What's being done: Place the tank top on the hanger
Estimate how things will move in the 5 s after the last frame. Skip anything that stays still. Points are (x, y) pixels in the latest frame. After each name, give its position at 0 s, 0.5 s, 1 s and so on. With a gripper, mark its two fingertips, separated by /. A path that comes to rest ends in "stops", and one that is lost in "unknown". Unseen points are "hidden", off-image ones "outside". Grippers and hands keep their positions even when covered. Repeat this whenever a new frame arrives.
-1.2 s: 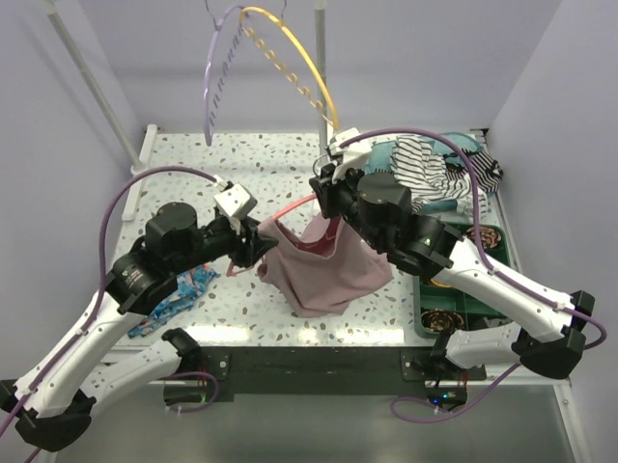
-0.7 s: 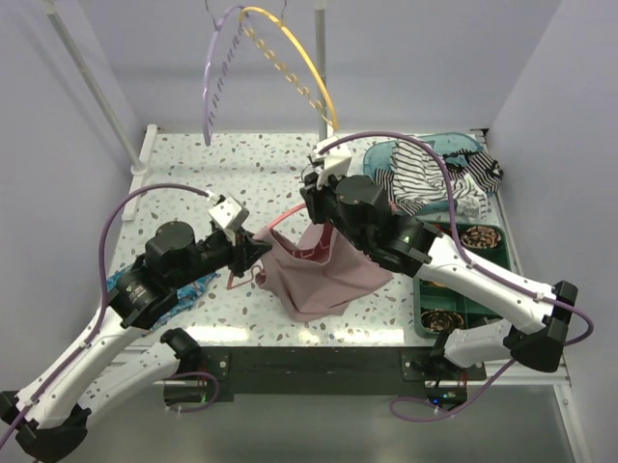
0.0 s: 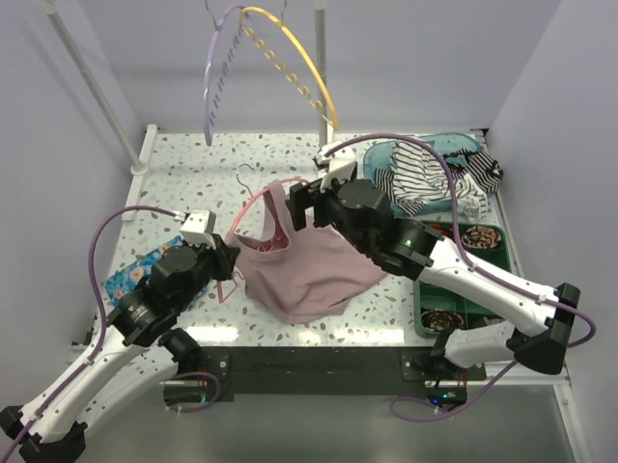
dusty pink tank top: (301, 262) (265, 240) (224, 206) (189, 163) (177, 140) (172, 139) (167, 127) (161, 120) (156, 124) (153, 125) (150, 123)
pink plastic hanger: (259, 227) (217, 203) (177, 165) (150, 112) (133, 80) (135, 76) (130, 64) (124, 57) (117, 62) stops
robot's left gripper: (234, 247)/(238, 247) (206, 236)/(209, 235) (156, 187)/(159, 185) (134, 139)/(139, 138) (107, 101)/(112, 101) (107, 94)/(112, 94) (105, 75)/(110, 76) (92, 73)/(97, 74) (97, 81)/(102, 80) (61, 58)/(108, 55) (224, 99)/(261, 118)
robot's right gripper: (287, 200)/(322, 184) (314, 201)/(350, 186) (320, 207)/(356, 192) (321, 206)/(357, 191) (312, 206)/(348, 190) (300, 226)/(332, 209) (293, 250)/(322, 231) (289, 260)/(316, 240) (290, 260)/(316, 240) (292, 260)/(319, 241) (323, 247)/(357, 232)

